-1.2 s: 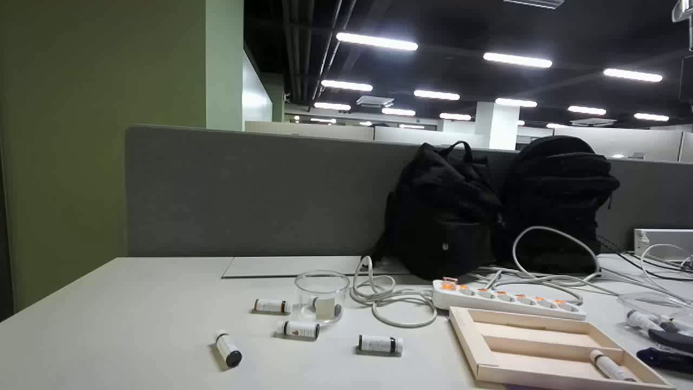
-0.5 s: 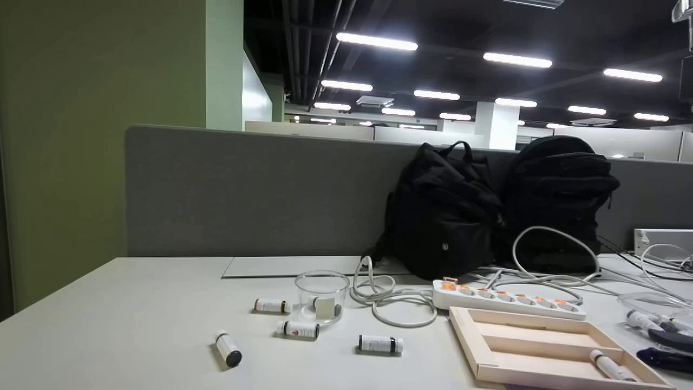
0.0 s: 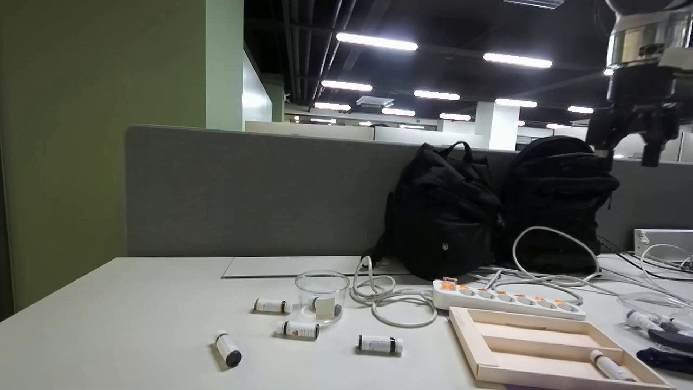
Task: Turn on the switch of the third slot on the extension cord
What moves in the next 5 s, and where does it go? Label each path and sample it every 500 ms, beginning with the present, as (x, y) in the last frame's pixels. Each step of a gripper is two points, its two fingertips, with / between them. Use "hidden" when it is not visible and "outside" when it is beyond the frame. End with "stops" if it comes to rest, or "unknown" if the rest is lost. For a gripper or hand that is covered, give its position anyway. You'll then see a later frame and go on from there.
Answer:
gripper: (647, 164)/(606, 169) (539, 189)/(522, 190) (513, 215)/(512, 215) (514, 219)/(513, 219) (521, 244)/(521, 244) (521, 262)/(520, 262) (528, 277)/(527, 277) (526, 288)/(525, 288) (525, 292)/(524, 292) stops

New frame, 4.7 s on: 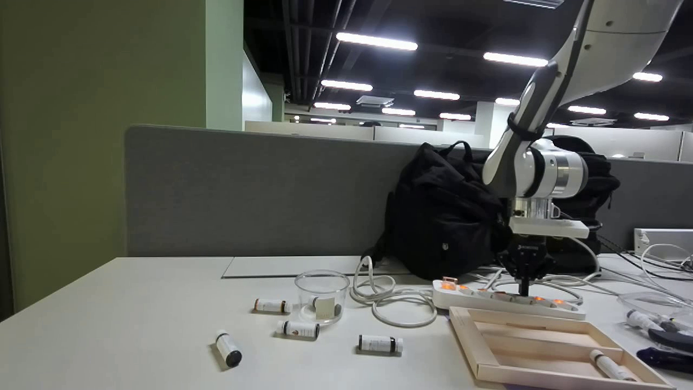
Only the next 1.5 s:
gripper: (524, 294)/(524, 293) (525, 294)/(525, 294) (516, 257)/(513, 257) (534, 221)/(512, 218)

